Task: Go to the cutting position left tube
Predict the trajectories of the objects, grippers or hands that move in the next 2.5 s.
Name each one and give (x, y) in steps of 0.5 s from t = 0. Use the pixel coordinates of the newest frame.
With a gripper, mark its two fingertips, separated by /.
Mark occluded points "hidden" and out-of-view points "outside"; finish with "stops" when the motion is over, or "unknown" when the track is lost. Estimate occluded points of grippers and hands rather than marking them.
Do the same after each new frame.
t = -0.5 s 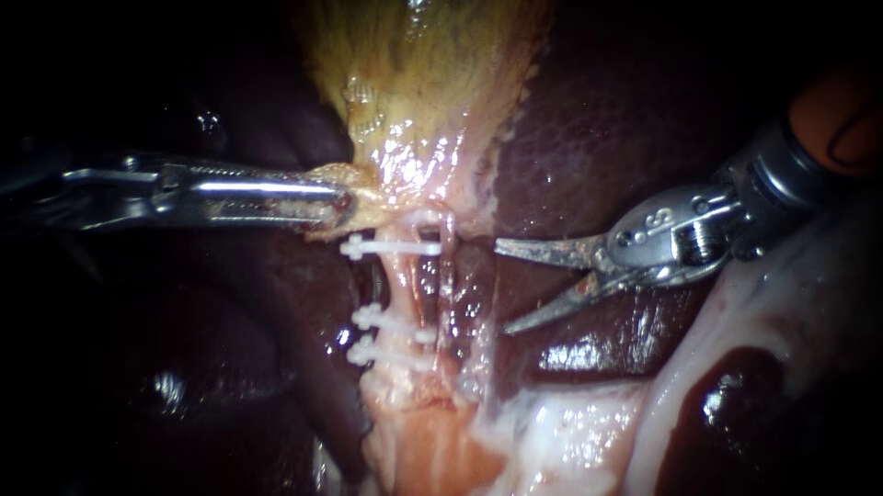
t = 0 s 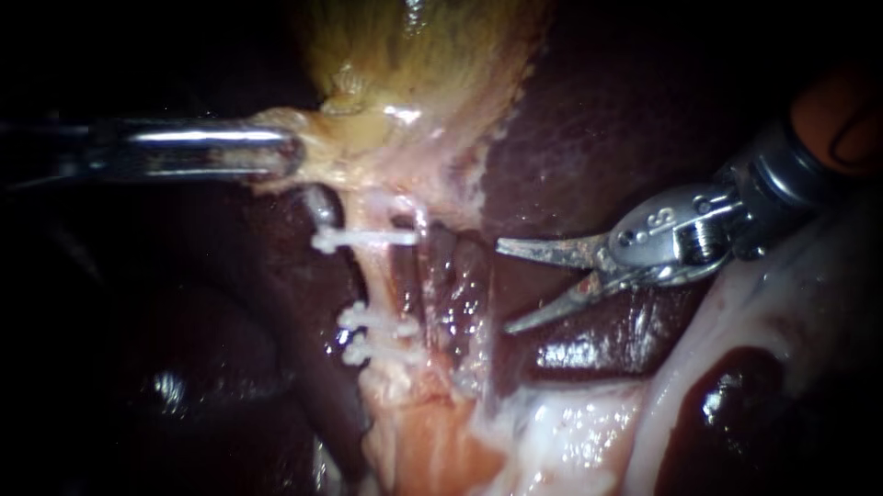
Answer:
left gripper: (305, 149)/(299, 163) (281, 140)/(276, 154) (273, 137)/(267, 151) (274, 139)/(269, 152) stops
right gripper: (497, 245)/(505, 331) (470, 240)/(477, 328) (436, 240)/(441, 325) (398, 244)/(399, 322) (356, 249)/(356, 322) (312, 254)/(313, 323)

